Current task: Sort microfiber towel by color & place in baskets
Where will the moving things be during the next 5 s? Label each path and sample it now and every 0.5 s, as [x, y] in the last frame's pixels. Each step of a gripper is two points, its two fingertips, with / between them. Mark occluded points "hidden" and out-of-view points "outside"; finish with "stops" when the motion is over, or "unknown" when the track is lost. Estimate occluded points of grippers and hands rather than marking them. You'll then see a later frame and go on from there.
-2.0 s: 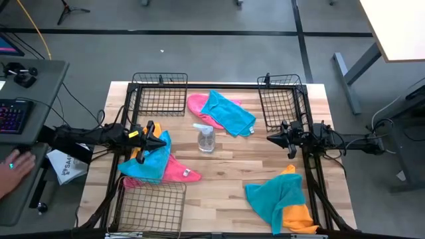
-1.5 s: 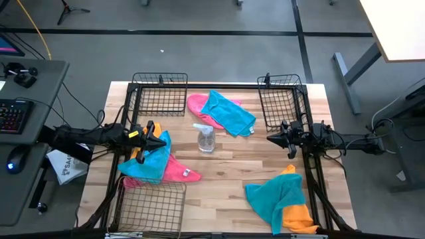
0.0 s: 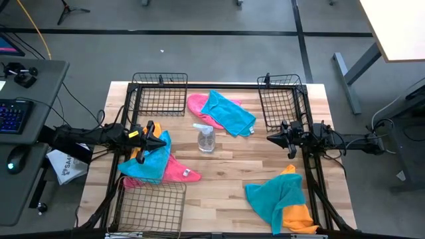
teal towel: [276, 197] [276, 197] [276, 197] [276, 197] [276, 197] [276, 197] [275, 197] [271, 185] [255, 136] [265, 122] [273, 110]
robot's right gripper: [267, 139]/[267, 139] [267, 139]/[267, 139] [273, 123]/[273, 123] [280, 113]/[280, 113] [262, 191]/[262, 191] [260, 195]/[262, 186] [266, 195]/[264, 184] [262, 182]/[261, 182] [274, 110]/[275, 110] [296, 89]/[296, 89] [281, 102]/[282, 102]

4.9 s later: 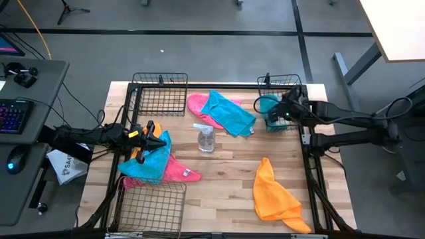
teal towel: [228, 114] [228, 114] [228, 114] [228, 114] [228, 114] [227, 113] [224, 112] [232, 107] [266, 89] [281, 90] [282, 105]
pink towel: [212, 110] [212, 110] [212, 110] [212, 110] [212, 110] [212, 111] [214, 113] [220, 118] stops
robot's right gripper: [278, 105]/[279, 105] [281, 94]/[292, 92] [253, 99]/[263, 100] [231, 117]/[241, 114] [232, 126]/[242, 121] [234, 133]/[244, 126] [240, 132]/[241, 131] [239, 97]/[239, 97] [279, 64]/[279, 64] [285, 99]/[285, 99] [282, 94]/[288, 93]

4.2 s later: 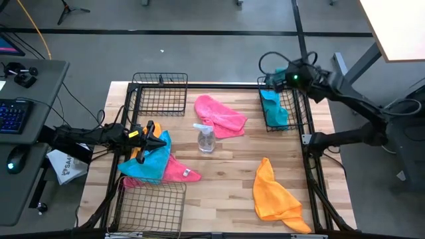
teal towel: [280, 82] [281, 96] [282, 107] stops
robot's left gripper: [166, 145]/[166, 145] [166, 145]/[166, 145] [166, 145]/[166, 145] [166, 145]/[166, 145] [165, 142]/[165, 142] [150, 117]/[149, 117] [159, 155]/[159, 155] [158, 161]/[159, 169] [162, 155]/[164, 165] [163, 159]/[164, 159] [166, 156]/[166, 156]
robot's right gripper: [287, 75]/[287, 75] [284, 105]/[285, 105] [283, 87]/[293, 85] [250, 97]/[254, 94] [240, 123]/[238, 115] [237, 114]/[239, 107] [237, 115]/[239, 108] [238, 124]/[242, 116] [240, 130]/[244, 122] stops

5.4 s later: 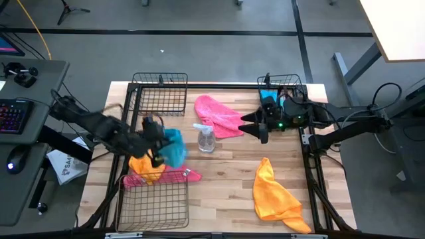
teal towel: [170, 147] [192, 125] [214, 126] [216, 124] [257, 86] [280, 95] [280, 103] [283, 107] stops
robot's left gripper: [173, 140]/[173, 140] [197, 115]/[197, 115] [218, 115]/[218, 115] [219, 112]/[220, 118] [176, 105]/[180, 117] [178, 119]/[182, 130] [173, 118]/[176, 128] [165, 112]/[167, 123] stops
robot's right gripper: [238, 128]/[241, 120] [222, 130]/[221, 118] [211, 131]/[213, 116] [214, 124]/[214, 123] [259, 82]/[259, 82] [284, 88]/[284, 88] [281, 99]/[288, 98] [277, 85]/[291, 84] [230, 110]/[239, 104] [228, 128]/[236, 121] [235, 129]/[240, 124]

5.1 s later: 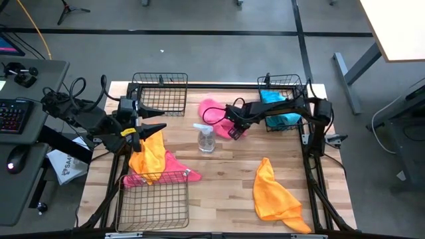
pink towel: [222, 119] [226, 99] [183, 91] [179, 95] [175, 100] [172, 104] stops
orange towel: [148, 154] [148, 154] [148, 154] [148, 154] [148, 154] [148, 154] [148, 154] [148, 154] [148, 154] [150, 154] [160, 147]
robot's left gripper: [165, 112]/[166, 124] [162, 100]/[167, 112] [158, 97]/[165, 107] [150, 93]/[156, 103] [149, 93]/[155, 102] [150, 94]/[156, 103] [170, 126]/[174, 136] [159, 135]/[166, 141] [149, 148]/[157, 150] [156, 150]/[162, 153] [163, 139]/[164, 139]
robot's right gripper: [239, 127]/[240, 126] [224, 90]/[224, 90] [187, 77]/[187, 77] [175, 76]/[175, 76] [176, 102]/[180, 100] [181, 98]/[188, 89] [222, 100]/[228, 87] [254, 129]/[263, 119] [255, 139]/[263, 132] stops

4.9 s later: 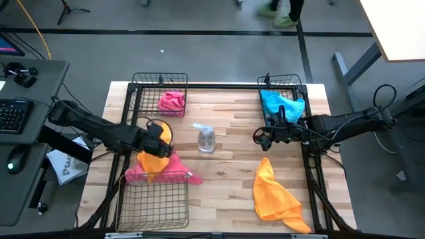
orange towel: [155, 149] [181, 139] [175, 149] [152, 207] [163, 187] [165, 194] [163, 197] stops
pink towel: [163, 171] [162, 169] [162, 169] [162, 169] [162, 169] [162, 169] [162, 169] [162, 169] [162, 169] [163, 164] [166, 136]
robot's left gripper: [163, 143]/[163, 144] [178, 137]/[178, 137] [171, 145]/[171, 145] [154, 201]/[154, 201] [159, 183]/[159, 183] [157, 193]/[157, 197] [167, 165]/[169, 176] [162, 148]/[165, 157] [163, 150]/[167, 157] [163, 155]/[163, 156] [155, 113]/[155, 113]

